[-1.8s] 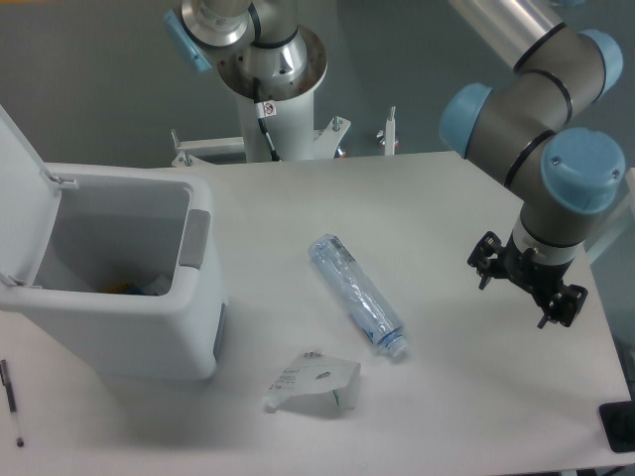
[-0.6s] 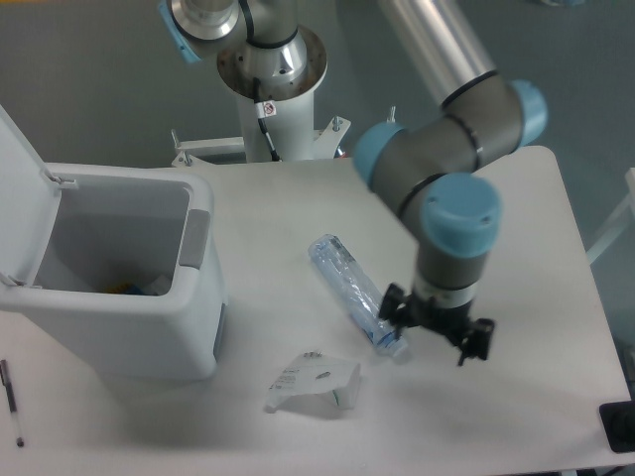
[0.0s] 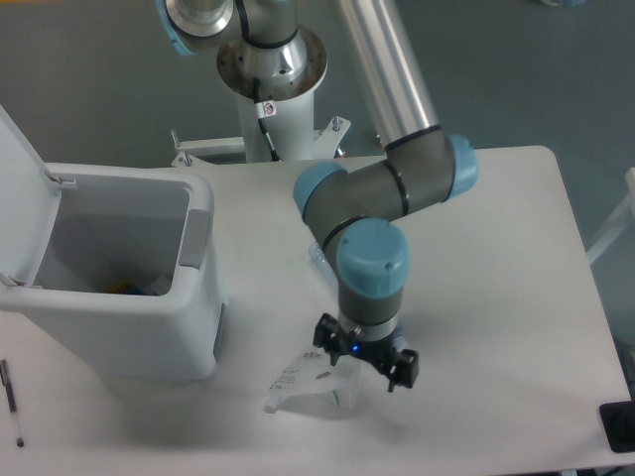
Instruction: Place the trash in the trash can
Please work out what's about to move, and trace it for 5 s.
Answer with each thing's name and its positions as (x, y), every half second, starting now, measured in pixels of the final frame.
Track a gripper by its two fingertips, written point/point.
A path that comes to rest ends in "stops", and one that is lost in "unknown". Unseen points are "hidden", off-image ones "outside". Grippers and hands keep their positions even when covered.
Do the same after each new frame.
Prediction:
white plastic wrapper: (316, 383) (316, 387) (321, 404) (334, 421) (338, 423) (330, 419) (301, 383) (262, 341) (222, 320) (183, 303) (151, 288)
gripper: (389, 386)/(336, 362) (354, 388)/(332, 376) (344, 387)/(344, 387) (348, 389)/(348, 389) (354, 388)/(354, 388) (345, 380)/(345, 380) (322, 343)/(322, 343) (284, 296)/(284, 296) (234, 241)/(234, 241) (187, 219)/(182, 215) (221, 238)/(165, 188)

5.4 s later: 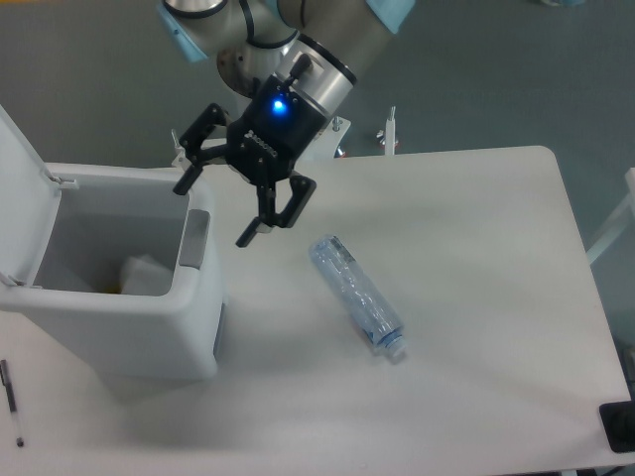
gripper: (234, 244)/(178, 195) (314, 258)/(252, 215) (388, 298)/(326, 267) (419, 314)/(363, 304) (427, 336)/(371, 343) (420, 334)/(365, 343) (413, 325)/(360, 334) (414, 323)/(362, 332) (408, 325)/(368, 331) (405, 326)/(371, 331) (401, 326)/(374, 330)

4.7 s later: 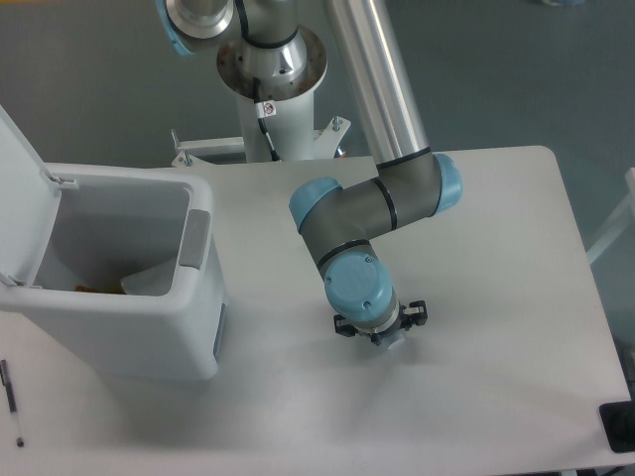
clear plastic bottle: (357, 292) (357, 291) (362, 295) (376, 303) (376, 307) (370, 308) (326, 288) (222, 276) (146, 265) (120, 267) (116, 278)
gripper: (405, 326)/(372, 331) (400, 326)/(374, 330) (398, 333)/(371, 338) (425, 345)/(394, 350) (443, 351)/(407, 353) (437, 353)/(394, 350) (400, 330)/(353, 317) (266, 320)/(216, 298) (153, 314)/(108, 288) (133, 325)/(81, 292) (146, 327)/(73, 281)

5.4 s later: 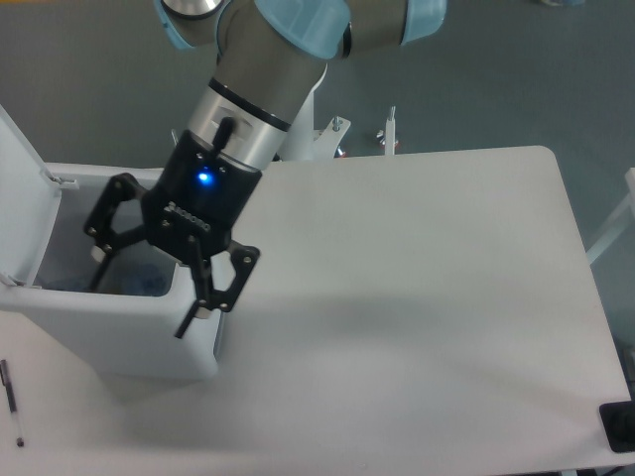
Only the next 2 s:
gripper: (163, 330)/(87, 284) (306, 355)/(223, 324) (452, 373)/(381, 358) (510, 347)/(444, 333) (515, 317)/(459, 286)

